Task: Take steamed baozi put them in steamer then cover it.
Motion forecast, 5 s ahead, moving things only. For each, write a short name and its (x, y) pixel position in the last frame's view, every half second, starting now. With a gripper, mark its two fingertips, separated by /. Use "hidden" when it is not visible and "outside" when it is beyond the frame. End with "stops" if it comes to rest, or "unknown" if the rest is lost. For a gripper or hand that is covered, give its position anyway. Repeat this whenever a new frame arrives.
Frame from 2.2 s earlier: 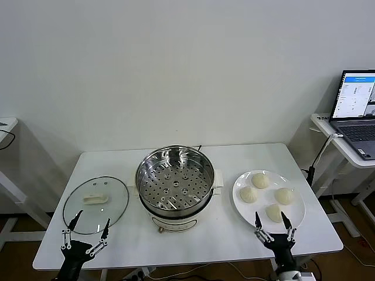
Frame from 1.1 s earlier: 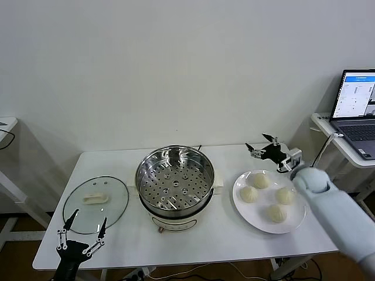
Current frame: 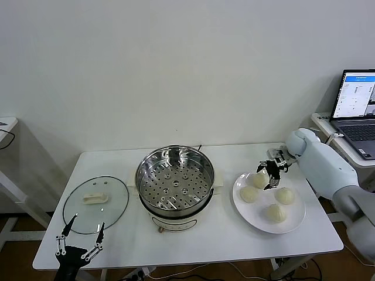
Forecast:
white baozi: (260, 180) (260, 180) (258, 172) (229, 151) (198, 149) (176, 161) (173, 167) stops
robot's right gripper: (260, 172)/(267, 190) (260, 173)/(267, 188) (260, 169)/(267, 184) (222, 139)/(235, 152) (180, 144)/(200, 150) (169, 160)/(188, 163) (166, 166)/(184, 168) (164, 165)/(185, 168) (201, 144)/(218, 159) (245, 167)/(255, 185) (250, 182)/(257, 200)

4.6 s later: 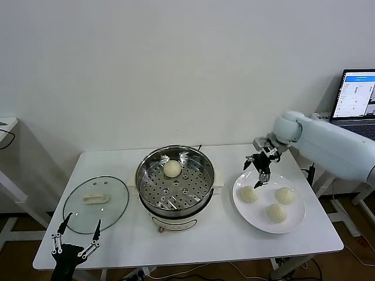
white baozi: (248, 194) (248, 194) (248, 194) (248, 191) (236, 165) (192, 156) (176, 170) (161, 185) (157, 187) stops
robot's left gripper: (69, 213)/(100, 219) (70, 216)/(100, 222) (69, 216)/(100, 222) (68, 215)/(99, 221) (68, 213)/(99, 219) (65, 208)/(96, 213) (62, 207)/(94, 211) (60, 207)/(91, 212) (57, 207)/(89, 211) (59, 207)/(90, 211) (60, 208)/(92, 212)
robot's right gripper: (247, 171)/(257, 189) (250, 183)/(257, 202) (248, 187)/(254, 204) (248, 184)/(254, 199) (233, 158)/(240, 173) (189, 151)/(199, 167) (164, 167)/(174, 182) (156, 179)/(165, 194) (152, 178)/(163, 197) (178, 154)/(191, 174) (251, 164)/(264, 183)

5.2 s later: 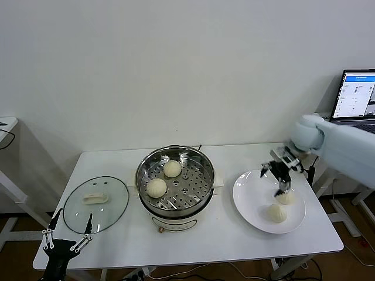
white baozi: (276, 213) (276, 213) (276, 213) (264, 203) (221, 171) (194, 171) (185, 187) (185, 196) stops
robot's left gripper: (59, 209)/(91, 213) (55, 209)/(87, 213) (52, 210)/(85, 213) (52, 209)/(85, 213) (53, 207)/(86, 211) (47, 205)/(82, 209) (44, 206)/(79, 209) (43, 207)/(77, 210) (41, 208)/(76, 210) (45, 206)/(79, 209) (48, 207)/(82, 210)
robot's right gripper: (264, 178)/(277, 198) (275, 199)/(288, 219) (273, 205)/(285, 223) (266, 198)/(277, 213) (217, 156)/(233, 168) (181, 174)/(201, 177) (176, 191)/(195, 188) (176, 201)/(196, 196) (173, 202)/(197, 196) (196, 159)/(218, 171) (261, 156)/(273, 175)

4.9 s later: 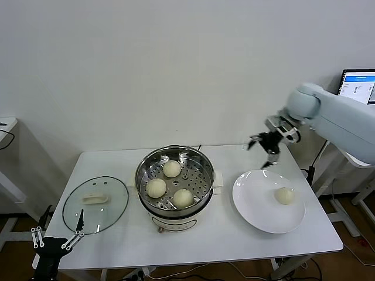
white baozi: (284, 196) (284, 196) (284, 196) (283, 194) (281, 189) (261, 165) (221, 152) (195, 162) (193, 172) (194, 176) (194, 177)
robot's left gripper: (48, 206)/(82, 209) (48, 207)/(82, 211) (49, 210)/(82, 214) (48, 211)/(81, 214) (45, 209)/(79, 212) (45, 207)/(79, 210) (44, 205)/(78, 208) (40, 205)/(75, 208) stops
robot's right gripper: (251, 151)/(264, 170) (281, 175)/(291, 194) (283, 183)/(290, 201) (284, 186)/(290, 204) (283, 188)/(289, 202) (263, 161)/(271, 176) (215, 143)/(225, 157) (191, 158)/(202, 171) (190, 167)/(201, 180) (190, 170)/(202, 184) (189, 169)/(201, 185)

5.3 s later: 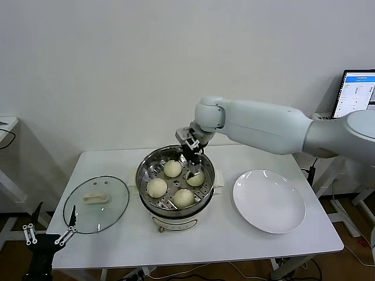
glass lid with white handle: (96, 205) (96, 205) (96, 205) (96, 205) (96, 205) (96, 205) (96, 205) (96, 205) (96, 205) (91, 198) (84, 185)
robot's left gripper: (39, 203)/(74, 205) (50, 184)/(86, 190) (59, 181)/(87, 190) (74, 197)/(88, 209) (85, 198)/(94, 210) (88, 192)/(96, 204) (89, 185)/(97, 197) (89, 181)/(97, 193) (89, 181)/(95, 191) (92, 186)/(93, 189) (81, 181)/(83, 183)
robot's right gripper: (178, 161)/(190, 180) (172, 103)/(166, 127) (237, 103)/(215, 114) (273, 144)/(250, 145) (275, 164)/(252, 163) (272, 166)/(249, 165) (273, 168)/(250, 167) (275, 169)/(251, 168) (274, 171)/(251, 170) (275, 170)/(251, 169) (277, 171)/(254, 170)

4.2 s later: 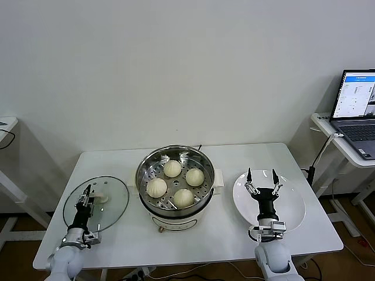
glass lid with white handle: (96, 205) (88, 193) (81, 181) (95, 168) (145, 167) (167, 172) (174, 174) (175, 176) stops
robot's left gripper: (90, 183)/(94, 190) (93, 186)/(94, 188) (66, 171)/(67, 173) (82, 143)/(84, 145) (137, 144)/(138, 146) (161, 148)/(162, 150) (171, 149)/(171, 151) (174, 153)/(174, 155) (174, 154)/(174, 157) (174, 155)/(174, 158) (173, 154)/(174, 161)
robot's right gripper: (275, 170)/(251, 169) (275, 171)/(252, 169) (279, 172)/(255, 171) (286, 174)/(261, 173) (291, 178)/(266, 176) (292, 181)/(267, 179) (290, 182)/(265, 181) stops

